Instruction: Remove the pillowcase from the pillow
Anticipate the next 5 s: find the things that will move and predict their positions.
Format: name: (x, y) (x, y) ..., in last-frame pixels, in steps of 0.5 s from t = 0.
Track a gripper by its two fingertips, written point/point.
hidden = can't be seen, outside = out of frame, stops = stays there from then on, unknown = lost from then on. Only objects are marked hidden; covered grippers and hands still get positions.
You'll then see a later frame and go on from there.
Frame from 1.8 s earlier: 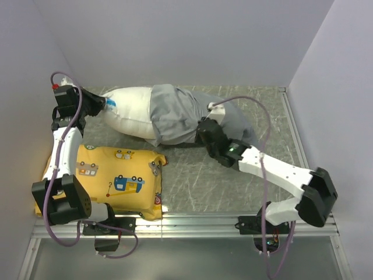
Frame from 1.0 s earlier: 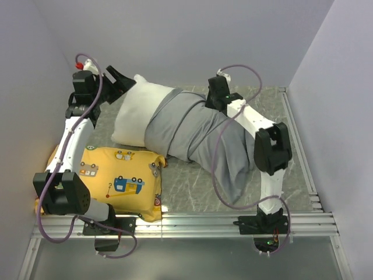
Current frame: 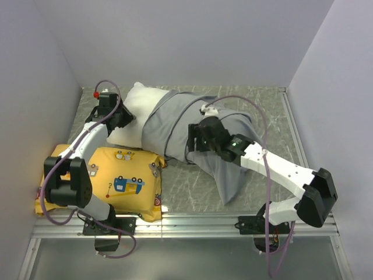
white pillow: (171, 124) (171, 123) (166, 117) (164, 116) (164, 120) (165, 122) (166, 123) (166, 119) (151, 112) (145, 116) (152, 119)
gray pillowcase: (202, 135) (202, 133) (204, 124) (209, 121) (205, 128) (203, 129) (203, 129) (205, 127) (192, 117) (195, 123) (205, 129)
robot's left gripper: (132, 120)/(135, 117) (132, 113)/(132, 113) (117, 105)/(117, 105) (114, 106)/(114, 106) (119, 89)/(130, 80) (144, 121)/(159, 110) (157, 119)/(161, 116) (161, 109)/(161, 109) (140, 99)/(140, 99) (132, 103)/(132, 103) (147, 118)/(147, 118)
robot's right gripper: (188, 142)/(203, 140) (198, 139)/(198, 139) (234, 129)/(234, 129) (252, 128)/(252, 128) (231, 133)/(231, 133) (224, 138)/(224, 138) (219, 136)/(231, 138) (216, 156)/(226, 157) (240, 142)/(240, 142) (252, 131)/(259, 134) (208, 111)/(223, 113)

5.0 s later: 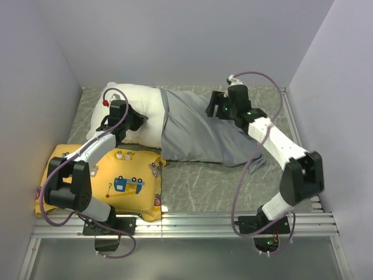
gray pillowcase: (205, 129) (205, 129) (214, 128) (210, 134) (207, 134) (205, 134) (204, 134) (202, 134) (231, 132) (248, 131) (287, 113)
robot's left gripper: (147, 118)/(147, 118) (145, 118)/(145, 118) (138, 118)/(138, 118) (133, 112)/(133, 112) (133, 112)/(133, 112) (133, 110)/(133, 110) (133, 109)/(133, 109) (133, 108)/(133, 108) (120, 101)/(120, 101) (118, 100)/(118, 100) (123, 90)/(123, 90)
robot's right gripper: (206, 110)/(221, 112) (210, 99)/(210, 99) (252, 99)/(252, 99) (220, 115)/(235, 119) (211, 146)/(223, 149) (209, 140)/(221, 144) (209, 147)/(220, 152) (214, 147)/(214, 147) (271, 124)/(271, 124) (287, 106)/(287, 106) (309, 50)/(309, 50)

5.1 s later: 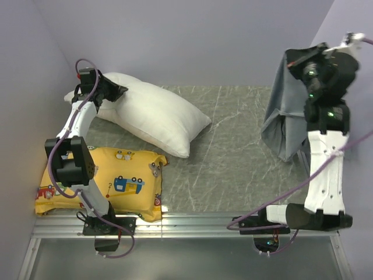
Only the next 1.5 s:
white pillow: (150, 113) (153, 116) (157, 118) (159, 120)
gray pillowcase: (290, 112) (279, 125) (268, 139) (261, 148)
robot's left gripper: (127, 89)/(127, 89) (132, 95)/(132, 95) (137, 101)/(150, 93) (126, 121)/(142, 114)
robot's right gripper: (287, 51)/(287, 51) (232, 151)/(232, 151) (233, 119)/(249, 128) (241, 118)/(258, 125)

